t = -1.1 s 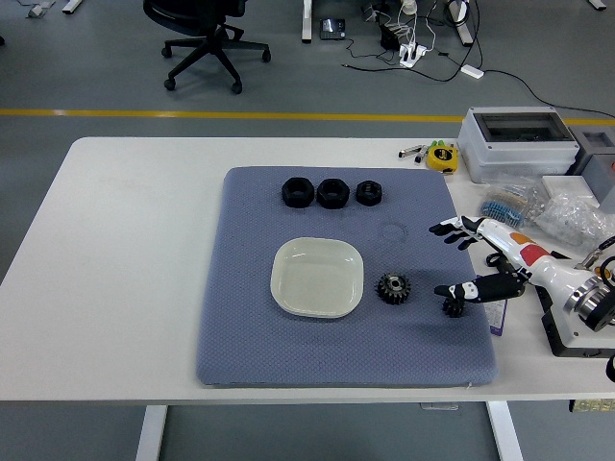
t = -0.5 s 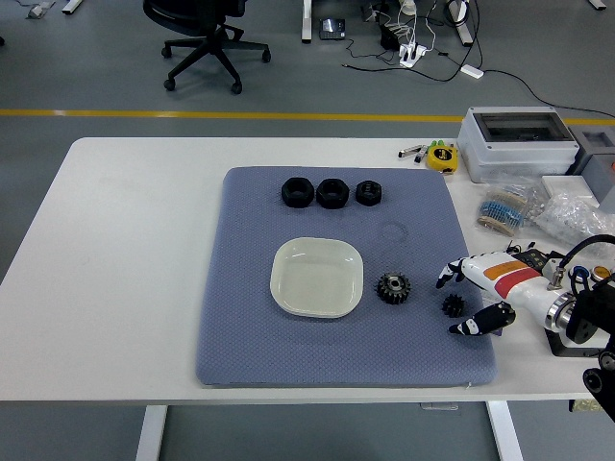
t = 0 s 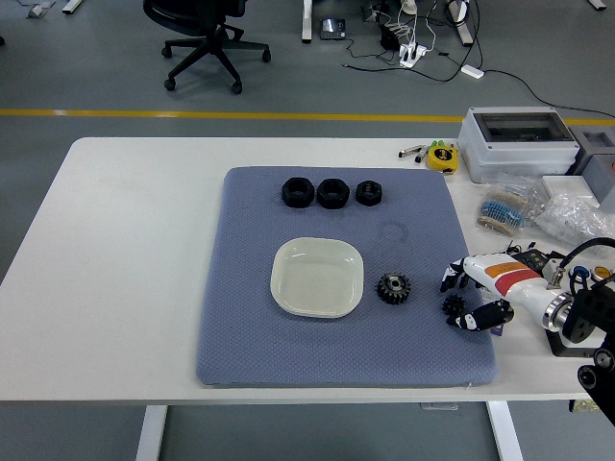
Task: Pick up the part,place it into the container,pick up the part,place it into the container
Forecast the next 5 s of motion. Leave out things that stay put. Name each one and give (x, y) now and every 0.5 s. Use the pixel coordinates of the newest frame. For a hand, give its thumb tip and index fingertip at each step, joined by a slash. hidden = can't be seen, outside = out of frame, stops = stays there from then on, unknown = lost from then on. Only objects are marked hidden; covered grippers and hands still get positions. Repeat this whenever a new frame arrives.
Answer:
small black gear: (454, 306) (453, 306) (444, 304) (418, 278) (358, 254) (329, 279) (332, 299) stops
white and black robot hand: (448, 322)/(442, 291) (450, 320)/(445, 300) (440, 319)/(437, 296) (411, 291)/(410, 269) (355, 268)/(351, 246) (324, 282)/(315, 241) (343, 282)/(331, 208) (384, 295)/(372, 238) (386, 302)/(381, 263) (385, 296)/(387, 274) (388, 299)/(387, 278)

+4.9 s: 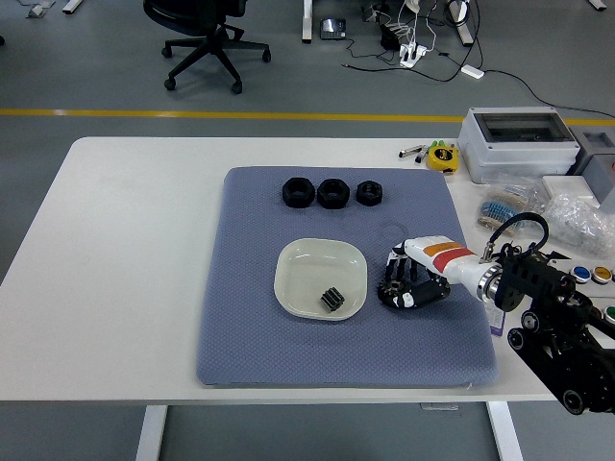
large dark metal gear: (393, 292) (396, 276) (371, 255) (318, 259) (314, 267) stops
white and black robot hand: (387, 301)/(387, 280) (390, 285)/(388, 264) (361, 266)/(362, 244) (309, 270)/(309, 242) (311, 272)/(310, 223) (367, 238)/(372, 181) (470, 211)/(461, 156) (541, 200)/(508, 160) (569, 171)/(534, 162) (586, 168)/(547, 162) (585, 161)/(537, 160)

